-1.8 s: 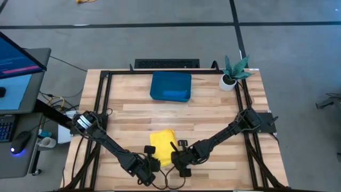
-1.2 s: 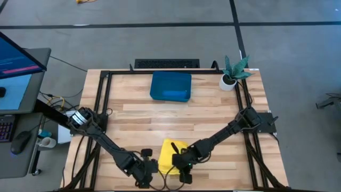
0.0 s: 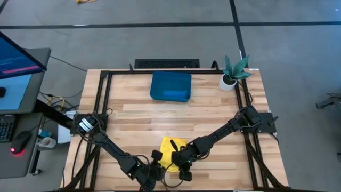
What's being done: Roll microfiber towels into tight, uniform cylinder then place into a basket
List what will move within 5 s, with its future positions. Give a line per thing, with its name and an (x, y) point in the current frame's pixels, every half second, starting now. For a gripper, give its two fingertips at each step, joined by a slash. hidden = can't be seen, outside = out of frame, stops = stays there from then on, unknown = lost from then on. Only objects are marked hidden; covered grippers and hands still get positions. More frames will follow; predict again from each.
yellow microfiber towel: (173, 155) (174, 153) (174, 151) (173, 147) (174, 145) (173, 144) (172, 144) (172, 144) (172, 148) (171, 153) (170, 153)
robot's left gripper: (165, 169)/(165, 169) (167, 160)/(167, 160) (166, 160)/(166, 160) (168, 156)/(168, 156) (169, 154)/(169, 154) (169, 154)/(169, 154) (168, 154)/(168, 154) (168, 154)/(168, 156) (165, 157)/(165, 161) (163, 165)/(162, 171) (164, 167)/(163, 173)
robot's right gripper: (179, 170)/(179, 170) (180, 170)/(180, 169) (181, 170)/(181, 166) (187, 167)/(187, 162) (181, 167)/(180, 162) (182, 162)/(181, 154) (181, 157)/(181, 151) (181, 153)/(181, 152) (182, 163)/(182, 163) stops

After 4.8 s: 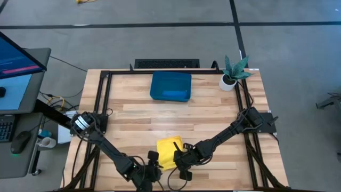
yellow microfiber towel: (170, 153) (170, 153) (171, 155) (175, 164) (174, 167) (175, 166) (176, 163) (176, 161) stops
robot's left gripper: (164, 168)/(163, 173) (164, 167)/(163, 172) (163, 163)/(162, 168) (164, 178)/(164, 179) (162, 179)/(162, 180) (164, 178)/(164, 178) (169, 173)/(169, 174) (169, 173)/(169, 174) (169, 173)/(169, 174) (169, 169)/(169, 170) (166, 170)/(166, 171)
robot's right gripper: (181, 165)/(181, 165) (181, 166)/(181, 166) (181, 167)/(181, 167) (186, 181)/(186, 181) (188, 183)/(188, 181) (194, 183)/(192, 178) (187, 181)/(185, 175) (188, 178)/(186, 171) (188, 174)/(187, 167) (187, 173)/(187, 172) (184, 172)/(184, 171)

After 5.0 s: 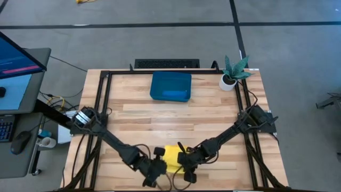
yellow microfiber towel: (175, 159) (174, 159) (175, 159) (175, 159) (177, 159) (179, 158) (181, 155) (182, 153) (183, 153) (182, 151) (182, 149)
robot's left gripper: (167, 170)/(166, 171) (164, 169)/(163, 172) (162, 161)/(161, 166) (166, 173)/(164, 178) (168, 165)/(167, 171) (169, 157)/(169, 162) (167, 156)/(169, 160) stops
robot's right gripper: (185, 172)/(185, 172) (184, 171)/(184, 170) (184, 172)/(184, 172) (184, 172)/(184, 171) (184, 172)/(184, 172) (185, 173)/(185, 173) (187, 173)/(188, 168) (190, 174)/(189, 168) (186, 169)/(186, 164) (187, 165)/(187, 160) (186, 162)/(187, 158)

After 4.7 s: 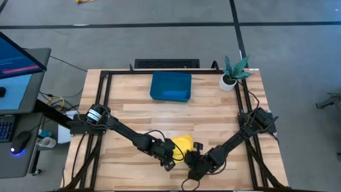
robot's left gripper: (169, 155)/(171, 159) (169, 155)/(171, 159) (169, 155)/(171, 159) (170, 155)/(171, 159) (167, 148)/(169, 153) (175, 154)/(175, 159) (175, 151)/(175, 151) (172, 151)/(172, 151) stops
robot's right gripper: (186, 161)/(187, 157) (186, 164)/(187, 160) (187, 157)/(188, 153) (187, 154)/(188, 150) (187, 153)/(189, 149) (187, 153)/(188, 150) (186, 153)/(188, 150) (186, 156)/(188, 152) (190, 155)/(192, 149) (193, 165)/(193, 158) (190, 161)/(189, 155)

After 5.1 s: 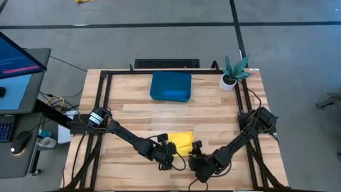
yellow microfiber towel: (181, 145) (180, 143) (180, 143) (180, 143) (179, 144) (179, 144) (179, 144) (179, 144) (180, 153) (179, 164) (178, 164)
robot's left gripper: (171, 151)/(171, 151) (171, 151)/(171, 151) (171, 151)/(171, 151) (172, 151)/(172, 152) (168, 153)/(168, 153) (168, 158)/(168, 162) (171, 152)/(171, 159) (171, 150)/(171, 154) (170, 158)/(170, 159) (167, 173)/(167, 174) (166, 170)/(166, 171)
robot's right gripper: (190, 160)/(189, 153) (189, 157)/(188, 149) (188, 156)/(188, 148) (189, 155)/(189, 148) (189, 152)/(189, 151) (188, 153)/(188, 152) (188, 153)/(188, 152) (189, 154)/(189, 153) (192, 164)/(191, 163) (191, 177)/(191, 176) (189, 175)/(189, 174)

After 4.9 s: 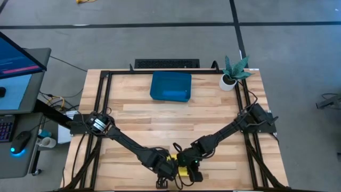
yellow microfiber towel: (178, 165) (177, 160) (176, 158) (175, 157) (174, 157) (174, 157) (174, 157) (177, 156) (179, 155) stops
robot's left gripper: (166, 172)/(166, 173) (165, 168)/(165, 169) (165, 167)/(165, 168) (163, 164)/(163, 170) (158, 168)/(158, 174) (171, 172)/(169, 178) (171, 163)/(170, 169) (169, 160)/(168, 166) stops
robot's right gripper: (190, 177)/(190, 176) (188, 169)/(188, 168) (186, 164)/(186, 164) (186, 164)/(186, 163) (186, 164)/(186, 163) (186, 164)/(186, 164) (186, 165)/(186, 164) (186, 166)/(186, 164) (190, 166)/(191, 160) (190, 170)/(189, 163) (187, 167)/(186, 161)

